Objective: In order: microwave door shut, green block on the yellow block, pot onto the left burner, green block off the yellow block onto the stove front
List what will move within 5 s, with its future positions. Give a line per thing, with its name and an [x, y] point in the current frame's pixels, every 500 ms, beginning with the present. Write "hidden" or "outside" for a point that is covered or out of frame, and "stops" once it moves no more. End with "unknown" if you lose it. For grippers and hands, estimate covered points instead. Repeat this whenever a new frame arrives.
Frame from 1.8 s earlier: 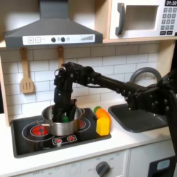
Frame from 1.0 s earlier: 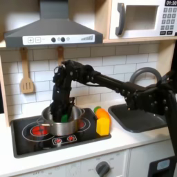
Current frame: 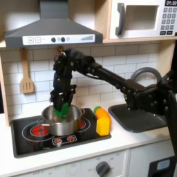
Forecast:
green block: [61, 109] [61, 110] [62, 107] [63, 107] [66, 108] [72, 110] [80, 112] [89, 111] [101, 109] [106, 107] [106, 109]
gripper: [61, 106] [60, 106] [63, 103] [63, 102] [64, 104] [72, 106] [80, 108] [89, 107] [100, 105] [106, 103] [107, 105]

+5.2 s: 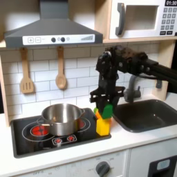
green block: [106, 111] [106, 117] [106, 118] [105, 118] [106, 116] stops
gripper: [106, 108] [106, 114] [107, 116] [105, 116] [106, 114] [108, 113] [105, 115] [105, 115] [105, 115] [104, 117] [103, 111]

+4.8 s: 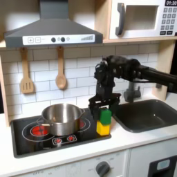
gripper: [103, 114] [105, 107] [104, 102] [96, 94] [82, 95] [72, 98] [69, 103] [69, 108] [68, 115] [65, 116] [63, 117]

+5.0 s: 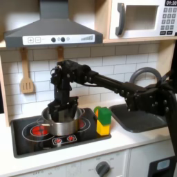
steel pot: [62, 119] [62, 120] [62, 120] [58, 121] [52, 123] [46, 124] [42, 125] [40, 126] stops
gripper: [63, 117] [61, 118] [57, 118] [52, 118] [47, 119] [38, 119] [32, 119] [32, 119] [47, 113] [54, 107] [65, 101]

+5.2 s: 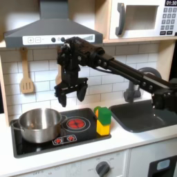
gripper: [70, 101] [80, 101] [87, 102] [89, 112] [97, 121] [107, 123] [108, 123] [119, 125] [128, 115] [125, 106] [129, 108]

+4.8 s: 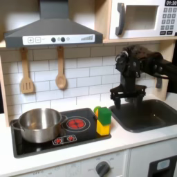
green block: [105, 116] [105, 116] [105, 116] [105, 116] [105, 116] [105, 116] [104, 116] [102, 117] [99, 120] [93, 127] [86, 134]
gripper: [127, 105] [133, 112] [135, 119] [130, 120] [129, 119] [126, 119] [119, 115] [110, 109] [105, 107] [98, 105] [95, 100]

